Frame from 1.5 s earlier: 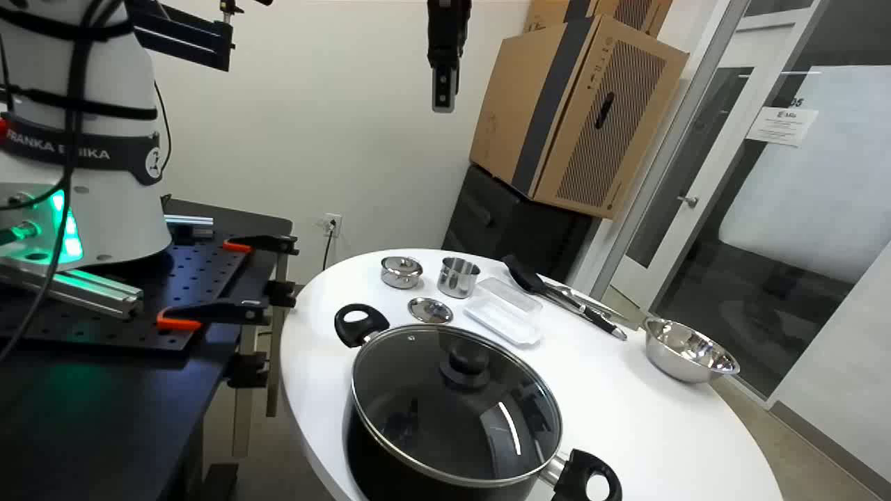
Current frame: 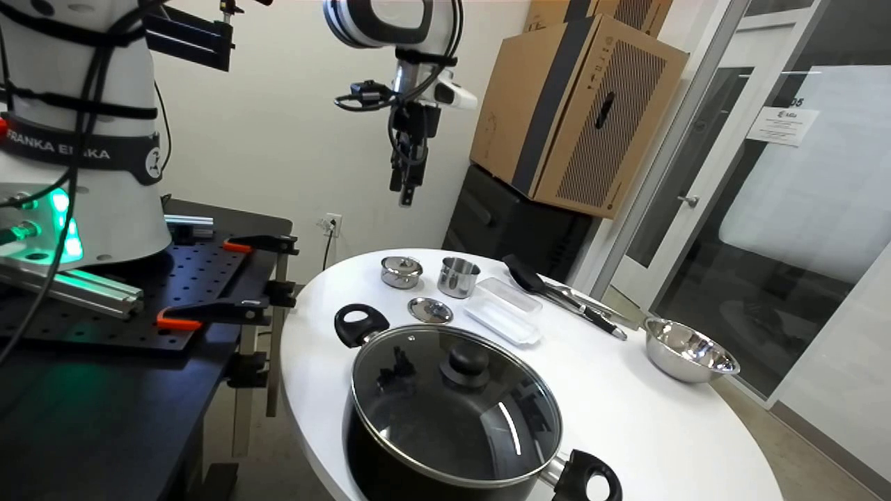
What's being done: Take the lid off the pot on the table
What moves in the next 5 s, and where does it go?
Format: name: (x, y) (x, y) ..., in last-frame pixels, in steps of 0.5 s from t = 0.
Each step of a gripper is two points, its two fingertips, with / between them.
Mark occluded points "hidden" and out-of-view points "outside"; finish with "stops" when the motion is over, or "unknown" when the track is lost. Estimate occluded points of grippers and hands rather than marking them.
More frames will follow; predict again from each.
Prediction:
gripper: (406, 208)/(396, 193) (397, 221)/(388, 205) (389, 226)/(380, 209) (407, 235)/(397, 217) (416, 258)/(404, 240) (417, 265)/(405, 247) (415, 260)/(404, 242) (407, 260)/(397, 242) (407, 263)/(398, 244) (407, 264)/(397, 245) (405, 269)/(399, 258)

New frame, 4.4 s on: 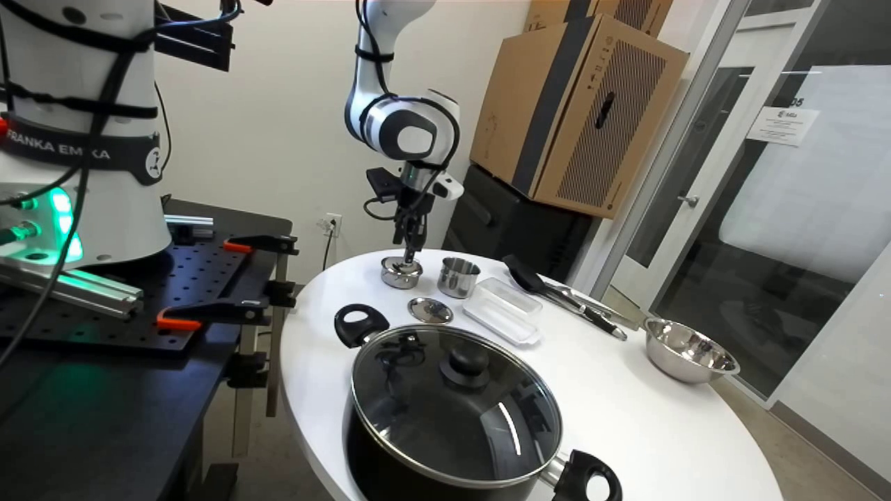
gripper: (407, 263)/(397, 244) (406, 269)/(400, 256) (404, 266)/(401, 259) (402, 261)/(402, 261) (401, 255)/(399, 253) (410, 260)/(401, 247) (421, 264)/(412, 250) (415, 266)/(411, 260) (416, 264)/(413, 260) (412, 248)/(410, 245) (390, 267)/(389, 263)

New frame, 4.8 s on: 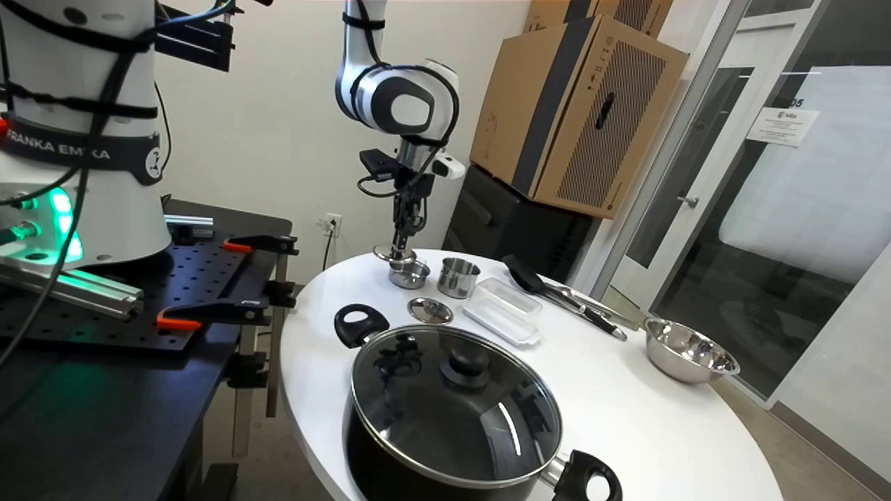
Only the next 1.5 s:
small steel lid with knob: (394, 253) (386, 273) (378, 293) (373, 306)
gripper: (400, 250)/(398, 246) (385, 291)/(383, 287) (374, 304)/(372, 301) (388, 305)/(383, 293)

